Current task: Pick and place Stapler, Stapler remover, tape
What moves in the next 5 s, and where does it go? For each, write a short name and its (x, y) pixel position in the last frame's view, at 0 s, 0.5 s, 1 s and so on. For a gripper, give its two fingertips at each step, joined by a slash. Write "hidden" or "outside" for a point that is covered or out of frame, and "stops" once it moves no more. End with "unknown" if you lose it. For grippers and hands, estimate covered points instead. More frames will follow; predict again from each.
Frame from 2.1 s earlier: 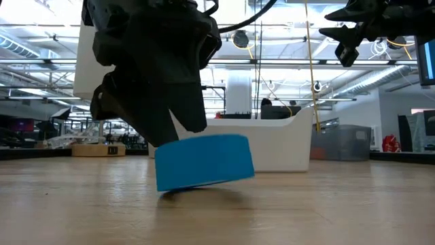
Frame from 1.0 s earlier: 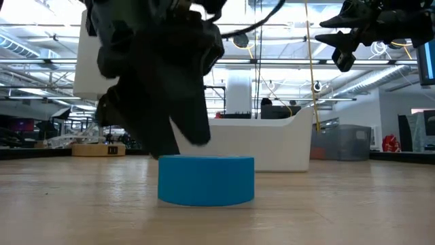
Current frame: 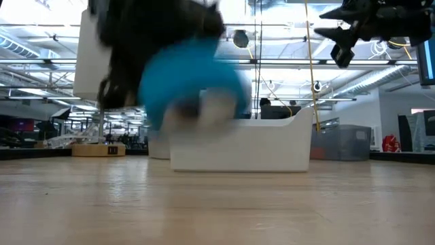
blue tape roll: (194, 94) (237, 0) hidden (256, 0) (257, 0) (259, 0) (264, 2) (298, 68) (324, 124) (333, 143) (333, 147)
robot's left gripper: (186, 141)/(190, 135) outside outside (259, 9)/(260, 4) (260, 8)/(261, 3) (261, 6)/outside (255, 20)/(258, 3) (247, 41)/(254, 21) (232, 60)/(244, 43) stops
robot's right gripper: (318, 19)/(314, 31) outside outside outside outside outside (255, 9)/(256, 11) (294, 69)/(295, 69) (320, 124)/(321, 123) (337, 140)/(338, 139) (338, 142)/(340, 139)

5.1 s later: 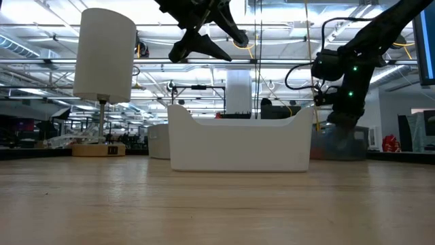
robot's left gripper: (231, 59)/(243, 43) (232, 55)/(244, 38) (234, 33)/(242, 11) (259, 8)/outside (307, 11)/outside outside (429, 35)/outside (423, 72)/outside (416, 39)/outside outside outside
robot's right gripper: (338, 142)/(340, 139) (332, 114)/(336, 112) (317, 48)/(318, 54) (334, 3)/(330, 13) outside/(329, 5) outside/(329, 8) outside/(329, 9) (334, 2)/(330, 13) outside outside outside

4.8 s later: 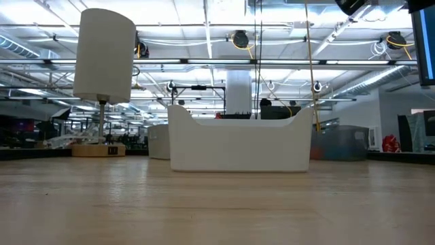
robot's right gripper: outside outside outside outside outside outside outside outside outside outside (397, 36)/(398, 44)

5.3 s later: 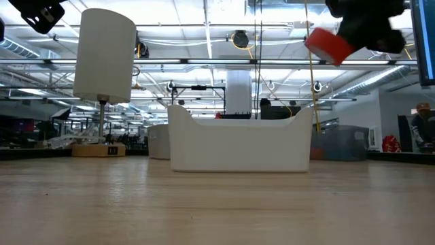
red tape roll: (328, 46) (325, 82) (330, 124) (332, 132) (333, 138) (328, 143) (327, 145) stops
robot's left gripper: outside outside outside (81, 6)/outside (87, 10)/outside (87, 10)/outside (87, 10)/outside (87, 10)/outside (79, 6)/outside (74, 3)/outside (74, 3)/outside
robot's right gripper: (337, 54)/(339, 57) (320, 85)/(322, 85) (335, 120)/(337, 119) (336, 129)/(337, 128) (339, 136)/(340, 135) (331, 140)/(331, 139) (328, 132)/(330, 129) (338, 64)/(340, 73) outside outside outside

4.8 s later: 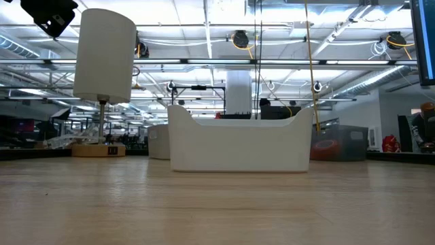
robot's left gripper: (74, 3)/outside (74, 3)/outside (74, 3)/outside (74, 3)/outside (74, 3)/outside (74, 3)/outside (74, 2)/outside (74, 2)/outside (74, 2)/outside (74, 3)/outside outside

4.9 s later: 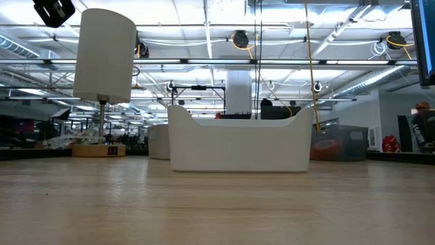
robot's right gripper: outside outside outside outside outside (369, 83)/(361, 90) (298, 90)/(302, 93) (302, 123)/(306, 125) (296, 134)/(301, 135) (299, 140)/(303, 142) (299, 140)/(311, 142)

